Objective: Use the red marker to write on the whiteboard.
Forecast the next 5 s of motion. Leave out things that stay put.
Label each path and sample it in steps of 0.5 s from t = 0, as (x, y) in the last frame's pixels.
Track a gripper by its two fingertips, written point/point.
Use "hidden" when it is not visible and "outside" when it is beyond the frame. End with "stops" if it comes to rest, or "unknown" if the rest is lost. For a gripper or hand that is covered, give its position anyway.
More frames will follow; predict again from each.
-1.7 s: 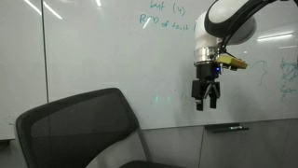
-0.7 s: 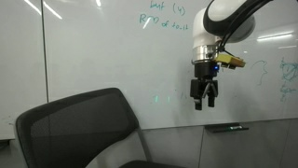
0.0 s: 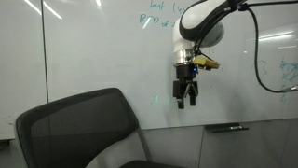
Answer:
gripper: (193, 106)/(182, 109) (181, 109)/(169, 110) (177, 114)/(163, 113) (186, 120)/(170, 120) (206, 132)/(193, 142) (207, 123)/(198, 137) (204, 121)/(196, 135) (205, 122)/(196, 136) (195, 129)/(188, 140) (190, 152)/(184, 164) outside

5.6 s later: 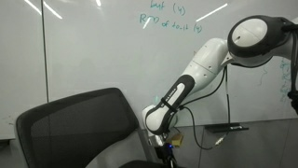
red marker: hidden hidden hidden hidden hidden hidden hidden (181, 121) (181, 107) (182, 95) (183, 90)
gripper: outside outside outside outside outside outside (178, 164)/(175, 166) (180, 130)/(177, 131) (182, 105)/(179, 107) (183, 93)/(180, 95) (184, 89)/(181, 90)

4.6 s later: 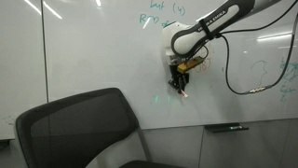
red marker: (182, 92) (183, 90) (183, 90) (184, 93) (185, 98) (190, 103) (197, 102) (199, 95) (198, 87) (194, 85) (193, 85)
gripper: (183, 91)/(180, 93) (184, 88)/(182, 90) (184, 89)/(181, 90) (185, 93)/(183, 95) (186, 95)/(183, 97) (191, 105)/(189, 107) (198, 102)/(195, 104) (200, 94)/(197, 97) (200, 85)/(197, 87) (196, 83)/(193, 85) (195, 84)/(192, 85)

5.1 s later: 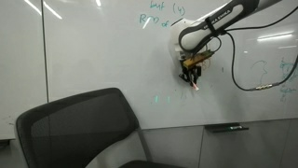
red marker: (193, 85) (195, 89) (197, 92) (204, 113) (208, 141) (208, 163) hidden hidden hidden hidden hidden
gripper: (195, 84)/(192, 86) (197, 88)/(194, 90) (198, 91)/(195, 93) (204, 111)/(202, 114) (211, 140)/(208, 143) outside outside outside outside outside outside

